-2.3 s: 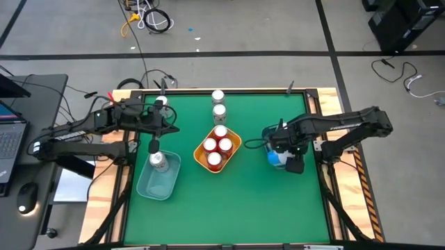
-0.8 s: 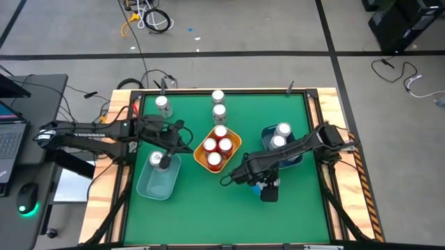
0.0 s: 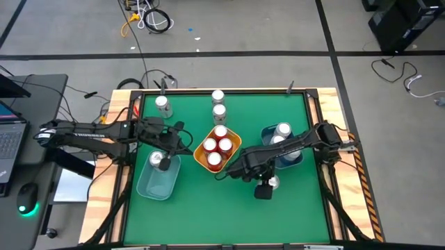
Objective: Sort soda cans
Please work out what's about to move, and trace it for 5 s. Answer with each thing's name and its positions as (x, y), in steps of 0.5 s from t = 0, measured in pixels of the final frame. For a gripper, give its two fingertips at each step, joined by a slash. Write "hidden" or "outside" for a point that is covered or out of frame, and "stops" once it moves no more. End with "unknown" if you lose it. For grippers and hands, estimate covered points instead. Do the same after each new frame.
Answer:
blue soda can: (267, 181) (260, 178) (251, 176) (248, 177) (248, 178) (248, 178) hidden hidden hidden hidden (284, 158)
robot's right gripper: (271, 191)/(272, 176) (261, 186)/(263, 171) (253, 185)/(254, 170) (248, 186)/(249, 170) (246, 188)/(246, 172) (250, 188)/(250, 174) (256, 174)/(257, 159) (276, 161)/(280, 147) (281, 163)/(286, 151) (280, 166)/(286, 152) (278, 164)/(283, 151)

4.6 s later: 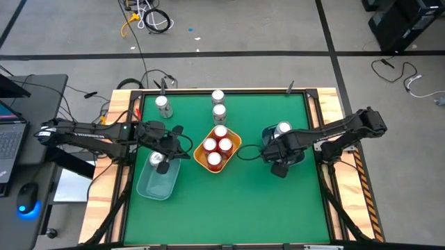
robot's left gripper: (190, 158)/(190, 158) (190, 158)/(190, 158) (190, 158)/(190, 158) (191, 158)/(191, 158) (190, 160)/(190, 160) (193, 142)/(193, 142) (193, 123)/(193, 123) stops
robot's right gripper: (280, 165)/(287, 151) (278, 163)/(283, 149) (278, 160)/(283, 146) (274, 154)/(279, 142) (245, 149)/(245, 148) (231, 134)/(231, 134) (215, 121)/(220, 113) (208, 115)/(220, 105) (210, 113)/(218, 106) (211, 113)/(222, 103) (210, 114)/(220, 107)

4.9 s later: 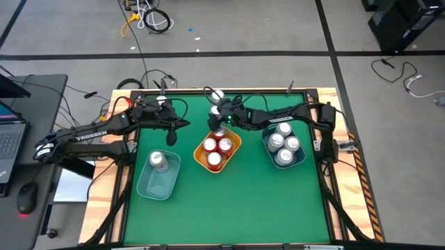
silver soda can: (216, 115) (214, 112) (199, 141) (175, 166) (163, 182) (166, 173) (166, 165) (167, 164) (166, 167) (166, 169) (165, 172)
robot's left gripper: (190, 123)/(190, 123) (188, 121)/(188, 121) (175, 116)/(175, 116) (167, 111)/(167, 111) (167, 110)/(167, 110) (167, 112)/(167, 112) stops
robot's right gripper: (209, 114)/(221, 106) (207, 111)/(216, 103) (193, 140)/(199, 128) (163, 179)/(165, 163) (158, 190)/(159, 175) (162, 174)/(165, 160) (164, 165)/(167, 151) (165, 168)/(168, 155) (169, 171)/(173, 155) (167, 175)/(169, 161) (166, 179)/(168, 161)

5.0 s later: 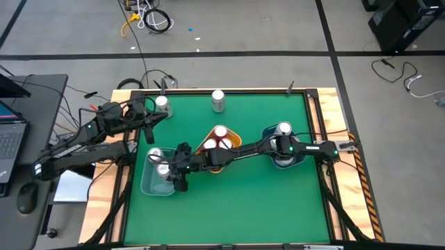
robot's left gripper: (168, 114)/(168, 114) (168, 114)/(168, 114) (168, 115)/(168, 115) (169, 116)/(169, 116) (169, 122)/(169, 122) (168, 131)/(168, 131) (176, 148)/(176, 148) (171, 163)/(171, 163) (169, 173)/(170, 175) (159, 171)/(166, 178) (158, 170)/(167, 181)
robot's right gripper: (166, 179)/(168, 161) (162, 180)/(164, 162) (163, 183)/(163, 167) (162, 182)/(163, 166) (163, 181)/(162, 164) (197, 167)/(197, 166) (210, 170)/(210, 170) (231, 168)/(231, 168) stops

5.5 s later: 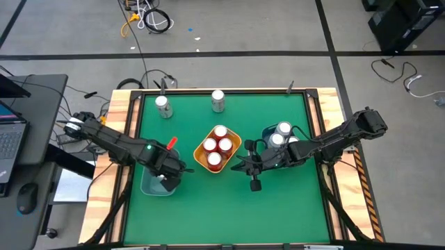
silver soda can: (165, 174) (165, 174) (166, 175) (165, 175) (159, 175) (154, 175) stops
robot's left gripper: (159, 169)/(168, 180) (158, 167)/(167, 177) (160, 167)/(169, 178) (163, 167)/(170, 178) (154, 167)/(160, 177) (152, 168)/(157, 179) (150, 167)/(157, 180) (150, 167)/(156, 180) (167, 159)/(171, 168) (171, 122)/(171, 123) (158, 97)/(162, 101)

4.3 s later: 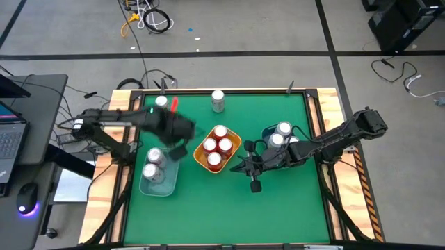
silver soda can: (163, 107) (163, 107) (163, 107) (163, 107) (163, 106) (163, 107) (168, 115) (177, 122) (184, 141) (188, 171) (177, 177)
robot's left gripper: (174, 140)/(174, 140) (162, 101)/(163, 102) (157, 95)/(164, 103) (158, 95)/(166, 103) (158, 95)/(166, 104) (160, 97)/(167, 104) (166, 104)/(171, 112) (172, 114)/(174, 124) (189, 131)/(191, 143) (186, 158)/(187, 169) (178, 173)/(180, 186)

